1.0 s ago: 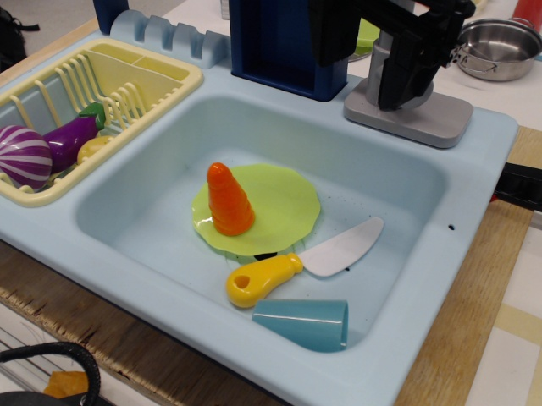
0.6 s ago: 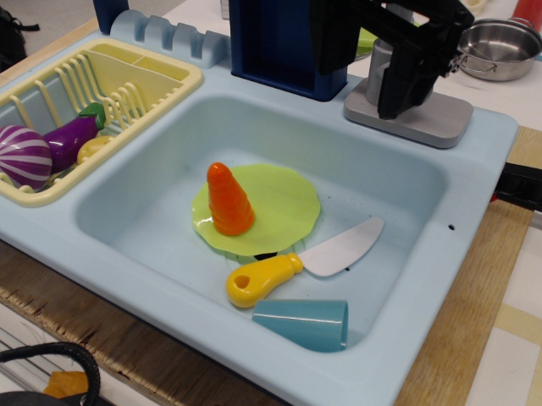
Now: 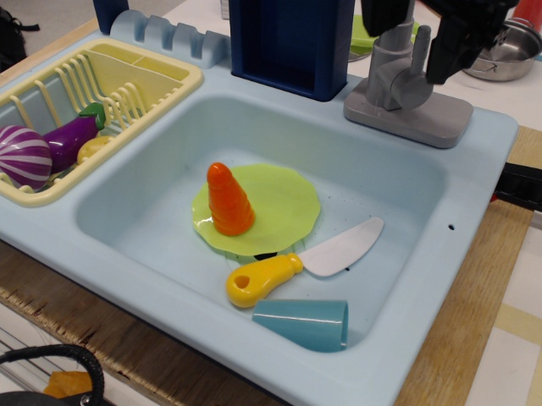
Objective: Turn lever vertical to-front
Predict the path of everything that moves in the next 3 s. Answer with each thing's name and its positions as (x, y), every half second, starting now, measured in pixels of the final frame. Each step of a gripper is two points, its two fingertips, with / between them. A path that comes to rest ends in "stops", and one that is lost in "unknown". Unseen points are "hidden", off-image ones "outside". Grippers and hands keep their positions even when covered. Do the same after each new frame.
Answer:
grey faucet lever: (414, 75) (414, 75) (413, 76) (411, 83) (406, 86) (404, 88) (403, 90)
black robot gripper: (376, 35)/(435, 83) (405, 33)/(452, 72) (410, 37)/(430, 55) (394, 57)/(412, 70) (375, 74)/(393, 83) (364, 87)/(382, 94) (359, 93)/(376, 101)

